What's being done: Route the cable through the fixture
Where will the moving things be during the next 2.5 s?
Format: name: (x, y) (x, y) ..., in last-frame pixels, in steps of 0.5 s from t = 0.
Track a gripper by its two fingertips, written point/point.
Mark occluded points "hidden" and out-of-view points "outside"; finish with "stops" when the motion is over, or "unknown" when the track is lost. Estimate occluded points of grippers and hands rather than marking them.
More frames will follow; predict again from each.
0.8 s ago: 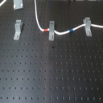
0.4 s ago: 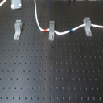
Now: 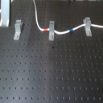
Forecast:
white cable: (44, 30) (45, 30) (47, 30) (49, 30) stops
robot gripper: outside (21, 21)/(22, 19) (16, 23)/(18, 21) (11, 23)/(13, 21) (12, 25)/(14, 23) (13, 26)/(14, 24)

